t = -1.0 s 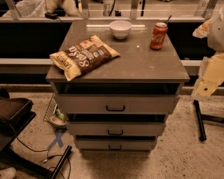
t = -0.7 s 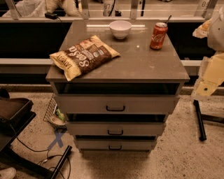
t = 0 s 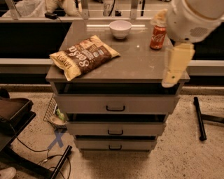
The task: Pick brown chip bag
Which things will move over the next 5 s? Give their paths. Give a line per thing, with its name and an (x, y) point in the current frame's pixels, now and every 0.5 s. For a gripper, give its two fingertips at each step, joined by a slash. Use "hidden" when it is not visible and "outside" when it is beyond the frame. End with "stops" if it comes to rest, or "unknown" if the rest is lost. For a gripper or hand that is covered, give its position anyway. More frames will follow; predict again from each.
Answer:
robot gripper with yellow fingers: (167, 85)/(152, 22) (148, 83)/(117, 24) (138, 81)/(102, 24) (132, 75)/(94, 23) (118, 69)/(79, 28) (105, 65)/(66, 32) (99, 61)/(63, 31) (98, 65)/(63, 39) (94, 69)/(66, 48) (92, 68)/(71, 50) (90, 65)/(77, 53)

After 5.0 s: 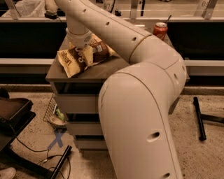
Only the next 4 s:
brown chip bag: (85, 55) (85, 55) (85, 54) (85, 54) (85, 54) (85, 54) (86, 48) (88, 38) (90, 24)
robot gripper with yellow fingers: (90, 65)/(77, 53) (89, 65)/(77, 53) (89, 64)/(77, 52) (89, 64)/(77, 52) (89, 64)/(77, 52) (89, 64)/(77, 52) (89, 57)/(78, 45) (90, 45)/(80, 34) (92, 31)/(83, 20)

